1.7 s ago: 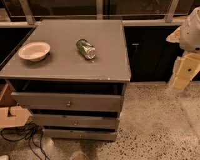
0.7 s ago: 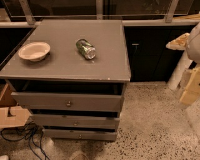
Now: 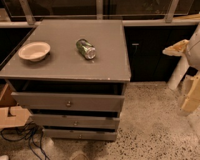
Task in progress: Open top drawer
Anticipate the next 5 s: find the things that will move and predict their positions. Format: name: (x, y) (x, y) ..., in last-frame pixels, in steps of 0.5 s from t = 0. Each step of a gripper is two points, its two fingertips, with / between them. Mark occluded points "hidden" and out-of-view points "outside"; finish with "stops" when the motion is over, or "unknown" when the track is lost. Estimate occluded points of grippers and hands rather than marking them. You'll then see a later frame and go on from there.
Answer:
yellow two-finger gripper: (182, 114)/(163, 52) (163, 128)/(146, 67) (143, 141)/(129, 82) (134, 142)/(125, 87) (125, 142)/(122, 92) (120, 144)/(117, 94) (106, 149)/(102, 101) (105, 150)/(102, 102) (100, 144)/(100, 100) (96, 136)/(99, 95) (96, 132)/(99, 92)

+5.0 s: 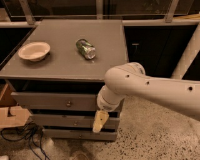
yellow two-finger gripper: (96, 132)/(99, 92) (96, 127)/(100, 89) (96, 125)/(99, 88) (95, 125)/(98, 89) (96, 127)/(99, 90) (100, 132)/(102, 93) (108, 140)/(108, 99) (106, 139)/(107, 98) (100, 133)/(103, 94) (97, 128)/(100, 90) (96, 128)/(98, 90)

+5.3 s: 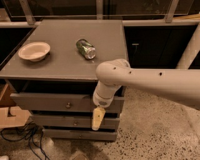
yellow two-finger gripper: (95, 129)/(97, 92) (96, 131)/(98, 93) (96, 130)/(98, 92) (98, 131)/(99, 93) (101, 136)/(101, 98) (99, 133)/(100, 95) (97, 129)/(99, 92) (97, 124)/(98, 87) (94, 124)/(95, 88) (94, 123)/(95, 90) (94, 115)/(95, 97)

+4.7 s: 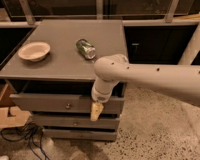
gray wooden drawer: (69, 97) (69, 98) (69, 100) (68, 101) (68, 102) (67, 103) (67, 104) stops
yellow two-finger gripper: (93, 120)/(95, 92) (94, 112)/(94, 99) (94, 110)/(94, 103) (94, 111)/(95, 105) (94, 112)/(95, 107) (95, 114)/(96, 108) (96, 115)/(96, 110) (96, 116)/(97, 110) (97, 116)/(97, 111) (98, 117)/(98, 111) (100, 117)/(101, 111)

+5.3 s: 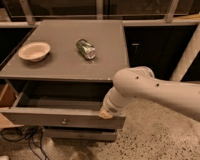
yellow two-finger gripper: (102, 117)/(102, 112) (101, 118)/(102, 111) (100, 121)/(102, 108) (99, 131)/(105, 100) (99, 138)/(104, 99) (100, 140)/(105, 101) (101, 137)/(104, 106) (102, 132)/(105, 113) (104, 128)/(105, 120) stops

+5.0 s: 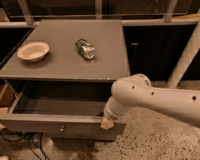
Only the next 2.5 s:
yellow two-finger gripper: (103, 128)/(105, 121) (104, 128)/(105, 121) (104, 128)/(106, 121) (105, 128)/(106, 121) (105, 124)/(107, 118) (106, 120)/(107, 115)

